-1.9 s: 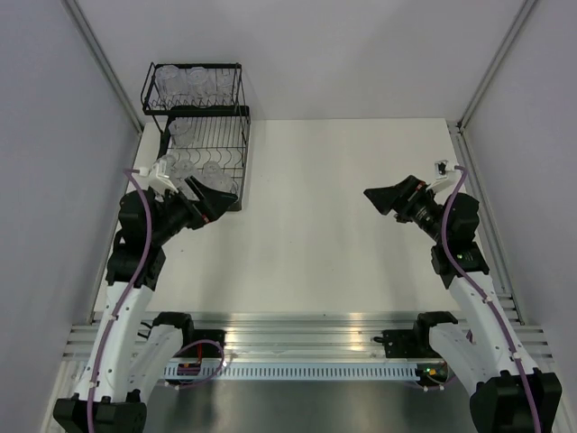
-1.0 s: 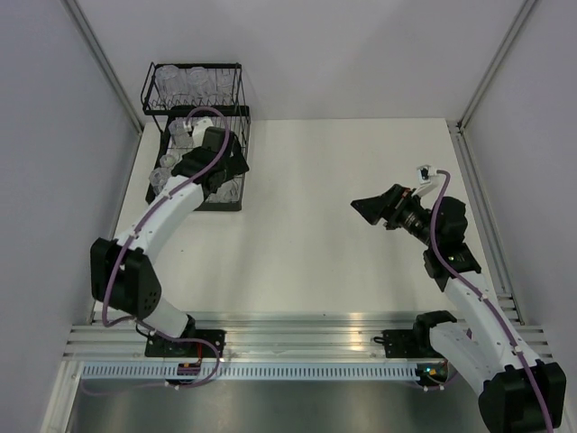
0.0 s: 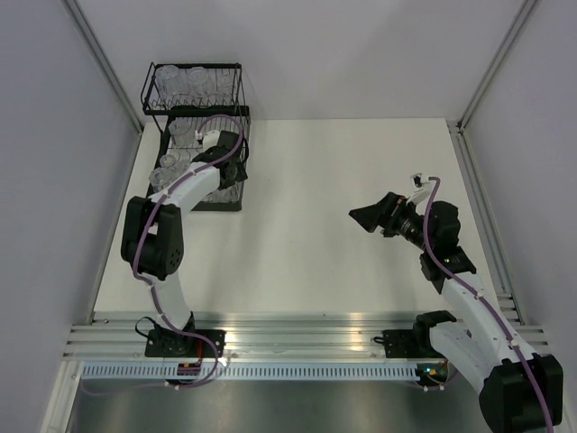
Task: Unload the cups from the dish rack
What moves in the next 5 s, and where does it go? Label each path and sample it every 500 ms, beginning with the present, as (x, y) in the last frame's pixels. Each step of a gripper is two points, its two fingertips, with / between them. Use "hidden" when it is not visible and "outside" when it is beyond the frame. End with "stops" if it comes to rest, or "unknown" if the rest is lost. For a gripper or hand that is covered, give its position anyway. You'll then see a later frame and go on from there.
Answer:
large clear plastic cup: (225, 188) (225, 188) (251, 189) (273, 215) (286, 240) hidden hidden hidden (403, 215) (408, 213) (410, 213)
robot's left gripper: (210, 189)/(234, 179) (213, 188)/(233, 181) (212, 160)/(233, 150) (267, 229)/(274, 220) (277, 235)/(284, 226) (293, 237)/(299, 227) (289, 237)/(298, 222) (253, 228)/(272, 214) (241, 236)/(266, 226) (233, 232)/(260, 224) (212, 205)/(243, 195)
robot's right gripper: (351, 212)/(368, 213) (349, 212)/(366, 214) (344, 213)/(358, 214) (314, 245)/(316, 249) (301, 250)/(303, 251) (297, 249)/(297, 248) (297, 245)/(297, 244) (348, 203)/(349, 203) (391, 221)/(392, 221) (396, 215)/(400, 216) (394, 182)/(409, 185)

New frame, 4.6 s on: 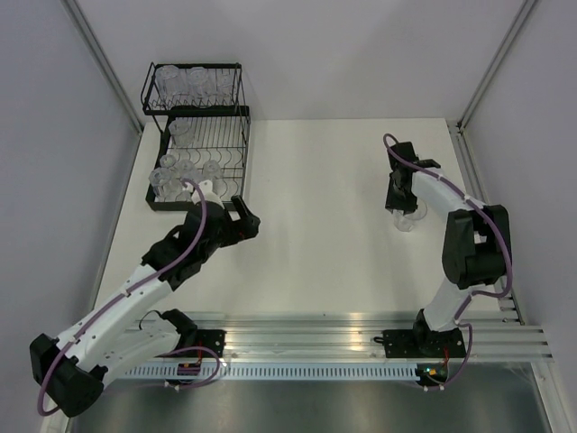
large clear plastic cup: (192, 184) hidden hidden hidden hidden hidden hidden (244, 190) (262, 226) (278, 247) (291, 239)
small clear plastic cup: (212, 171) hidden hidden hidden hidden hidden hidden (216, 160) stops
robot's left gripper: (229, 227)/(257, 219) (193, 199)/(223, 186) (184, 207)/(211, 194) (183, 196)/(208, 184) (183, 177)/(209, 166) (189, 179)/(208, 172) (197, 180)/(219, 172) (234, 191)/(249, 182) (260, 234)/(264, 222) (281, 240)/(284, 227) (287, 235)/(290, 221)
robot's right gripper: (394, 211)/(405, 213) (383, 178)/(400, 181) (326, 225)/(344, 221) (324, 226)/(342, 221) (321, 230)/(340, 225) (321, 231)/(339, 226) (320, 229)/(337, 225) (306, 230)/(315, 225) (299, 245)/(301, 242) (283, 252)/(285, 246) (282, 247)/(282, 246)

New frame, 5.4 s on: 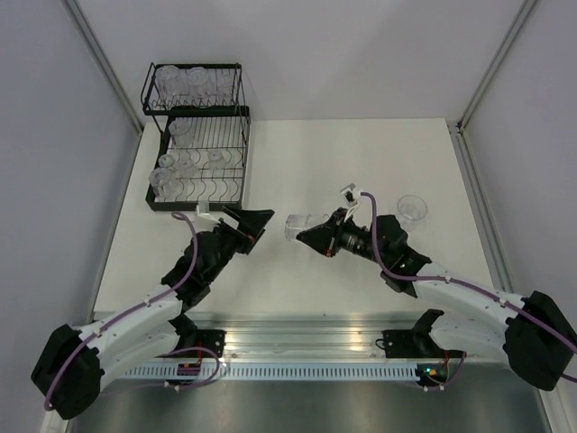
large clear plastic cup: (305, 227) hidden (399, 241) (399, 241) (399, 241) (399, 241) (399, 241) (399, 241) (399, 241) hidden (399, 241)
large clear plastic cup: (164, 183) (164, 183) (164, 183) (164, 183) (164, 183) hidden (167, 182) (167, 182) hidden (264, 227) (280, 243)
robot's left gripper: (263, 226)/(272, 210) (238, 219)/(264, 207) (219, 215)/(249, 205) (202, 208)/(231, 196) (169, 188)/(194, 172) (154, 196)/(177, 181) (153, 186)/(175, 173) (156, 184)/(176, 174) (195, 163)/(216, 150) (257, 227)/(269, 214) (279, 235)/(286, 220)
robot's right gripper: (298, 234)/(299, 234) (370, 233)/(372, 233) (386, 243)/(389, 243) (378, 227)/(395, 228) (337, 225)/(365, 221) (333, 231)/(360, 225) (332, 232)/(360, 226) (330, 231)/(357, 226) (318, 230)/(340, 225) (308, 239)/(319, 232) (290, 250)/(300, 242)

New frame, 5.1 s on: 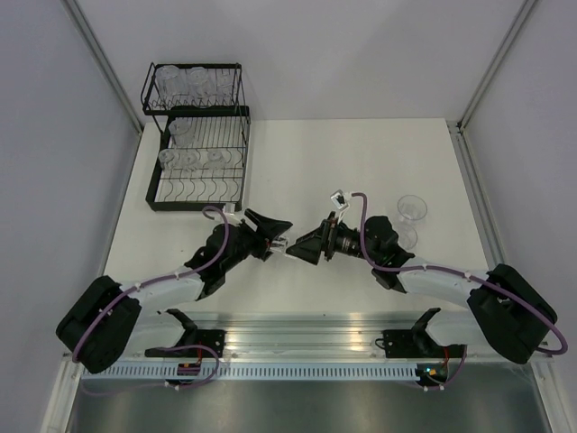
large clear plastic cup: (282, 245) (296, 239) (308, 230) (344, 235) (370, 249) (371, 253) stops
robot's left gripper: (284, 238)/(291, 223) (302, 234)/(305, 217) (305, 234)/(307, 214) (261, 211)/(279, 196) (226, 198)/(255, 188) (210, 194)/(238, 183) (197, 166)/(224, 153) (208, 162)/(233, 155) (209, 151)/(234, 144) (214, 154)/(228, 150) (210, 167)/(224, 163)
robot's right gripper: (287, 249)/(296, 241) (292, 243)/(293, 243) (301, 240)/(301, 240) (336, 232)/(337, 232) (359, 258)/(359, 258) (355, 259)/(370, 254) (329, 234)/(355, 224) (323, 246)/(350, 234) stops

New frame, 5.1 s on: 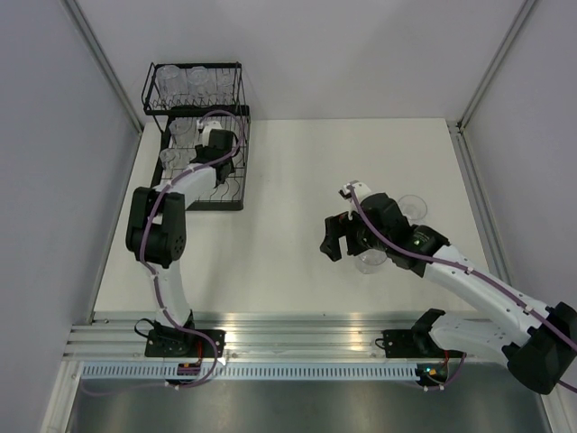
small clear plastic cup: hidden (251, 170) (283, 232) (295, 237) (307, 231) (337, 210) (372, 221) stops
robot's left gripper: (209, 170)/(223, 166) (236, 164)/(252, 159) (274, 228)/(279, 222) (294, 238)/(296, 231) (300, 237)/(302, 224) (267, 206)/(285, 194) (206, 188)/(234, 176) (191, 185)/(218, 174) (187, 176)/(212, 167) (183, 169)/(207, 159) (181, 168)/(196, 161)
robot's right gripper: (322, 247)/(347, 235) (320, 245)/(344, 235) (304, 248)/(315, 239) (299, 244)/(305, 238) (303, 240)/(303, 240) (335, 208)/(335, 208) (368, 215)/(368, 215) (363, 217)/(369, 216) (351, 213)/(378, 211) (342, 219)/(371, 215) (337, 222)/(364, 218)

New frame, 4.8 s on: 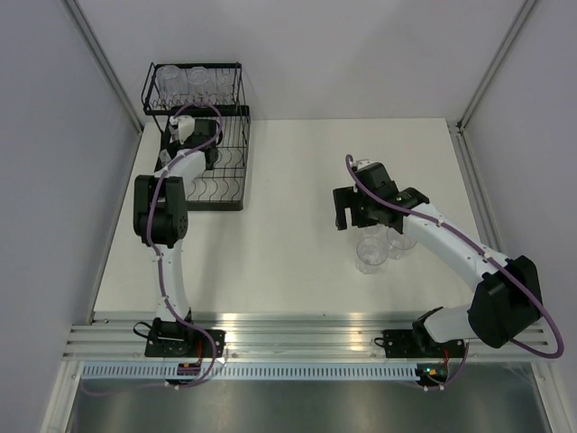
small clear plastic cup: hidden hidden hidden (292, 233) (304, 230) (313, 222) (329, 204) (344, 215) (356, 236) stops
robot's left gripper: (178, 169)/(198, 160) (180, 178)/(195, 170) (209, 166)/(226, 156) (289, 228)/(296, 218) (312, 233)/(314, 221) (317, 234)/(317, 216) (286, 204)/(296, 187) (224, 192)/(251, 179) (189, 201)/(215, 188) (183, 192)/(208, 178) (169, 179)/(192, 166)
robot's right gripper: (338, 223)/(366, 218) (334, 223)/(361, 218) (318, 221)/(343, 214) (301, 240)/(313, 234) (297, 241)/(302, 238) (303, 239)/(304, 238) (323, 205)/(325, 205) (350, 233)/(352, 232) (352, 239)/(354, 238) (335, 237)/(362, 228) (326, 237)/(353, 227)

